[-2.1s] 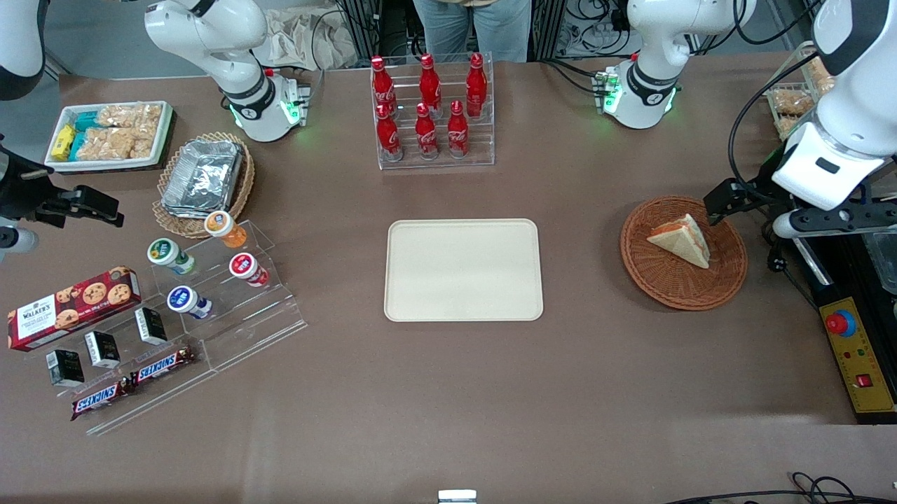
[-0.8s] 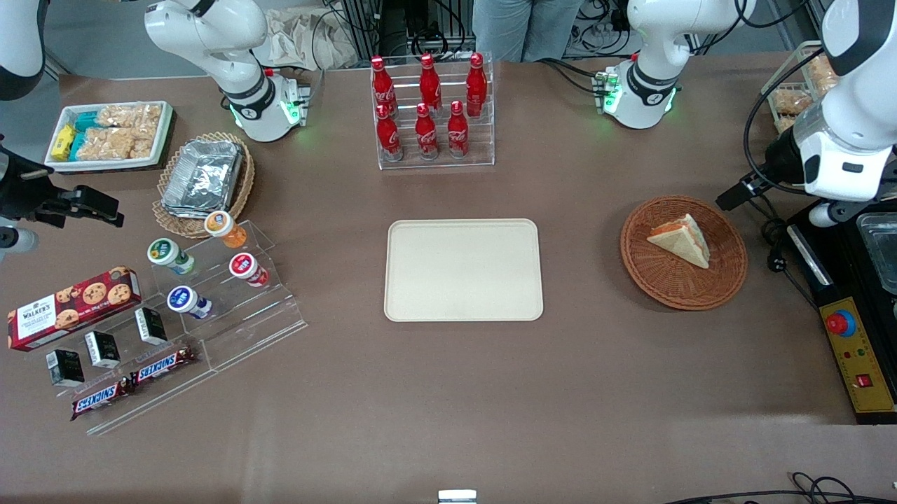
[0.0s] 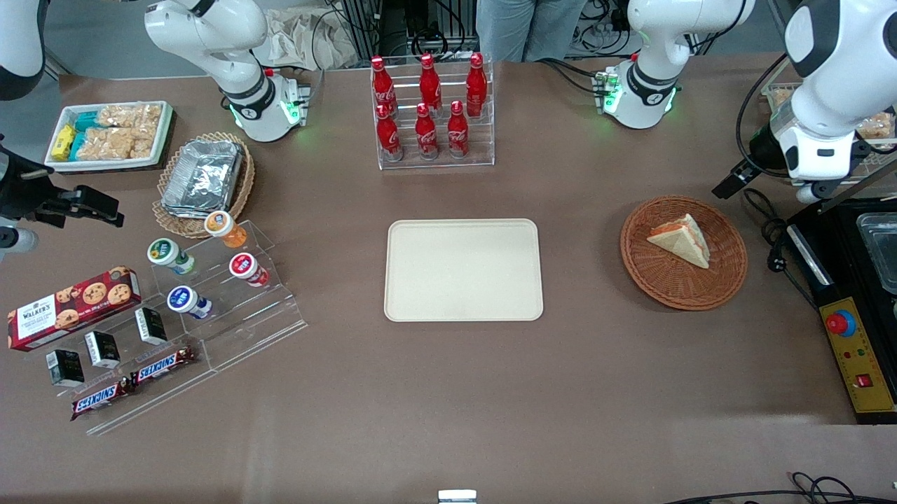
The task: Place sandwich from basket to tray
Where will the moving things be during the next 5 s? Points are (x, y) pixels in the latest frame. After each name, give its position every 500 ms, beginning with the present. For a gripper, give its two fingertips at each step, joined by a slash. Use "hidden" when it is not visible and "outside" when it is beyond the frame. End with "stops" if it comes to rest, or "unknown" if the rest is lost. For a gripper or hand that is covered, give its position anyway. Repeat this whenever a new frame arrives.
triangular sandwich: (683, 241) (683, 241) (683, 241) (683, 241) (683, 241) (683, 241) (683, 241) (690, 244) (695, 243) (672, 244) (627, 248)
gripper: (719, 196)/(748, 166) (706, 210)/(731, 182) (692, 222)/(714, 195) (683, 233)/(704, 207) (675, 241)/(694, 216) (669, 245)/(688, 220) (671, 243)/(681, 229) (681, 243)/(686, 237) (689, 237)/(695, 231) (658, 236)/(666, 231) (615, 231)/(625, 229)

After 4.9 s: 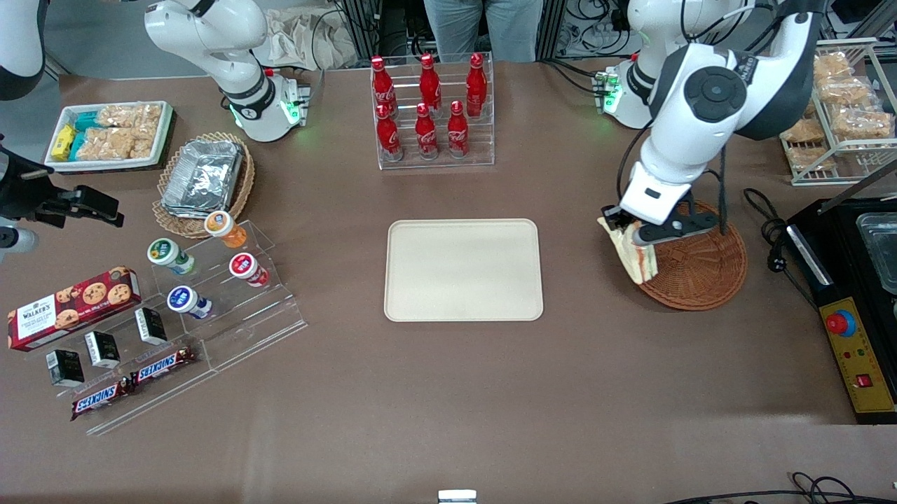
triangular sandwich: (632, 248) (597, 246) (562, 246) (532, 254) (522, 261) stops
gripper: (619, 232)/(630, 230) (591, 223)/(601, 222) (554, 224)/(565, 225) (526, 237)/(535, 239) (513, 251)/(522, 253) (511, 250)/(520, 251) (515, 254)/(523, 255) (514, 254)/(523, 255) (508, 252)/(529, 256) (501, 250)/(536, 256) (500, 251)/(536, 256)

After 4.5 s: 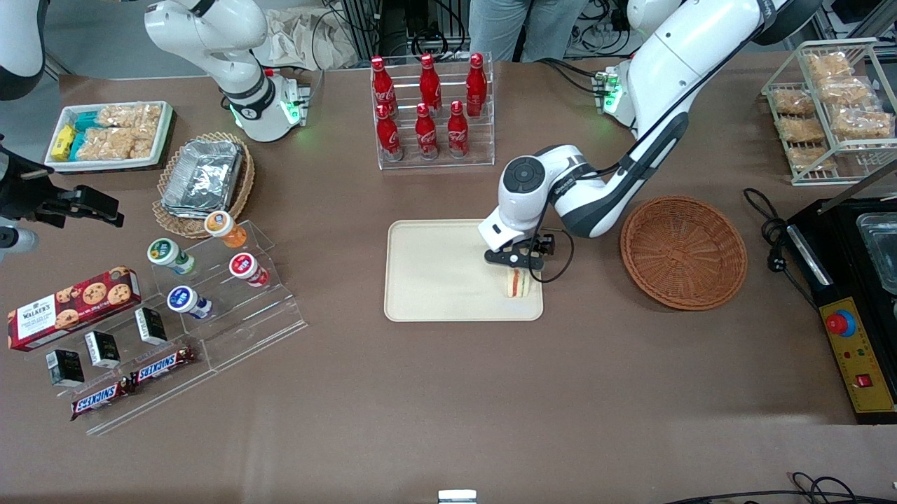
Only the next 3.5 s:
gripper: (501, 250)/(536, 256) (501, 251)/(536, 256) (496, 247)/(536, 248) (518, 265)/(562, 260) (539, 263)/(586, 257) (595, 259)/(647, 254) (682, 248)/(737, 241) (709, 225)/(765, 222)

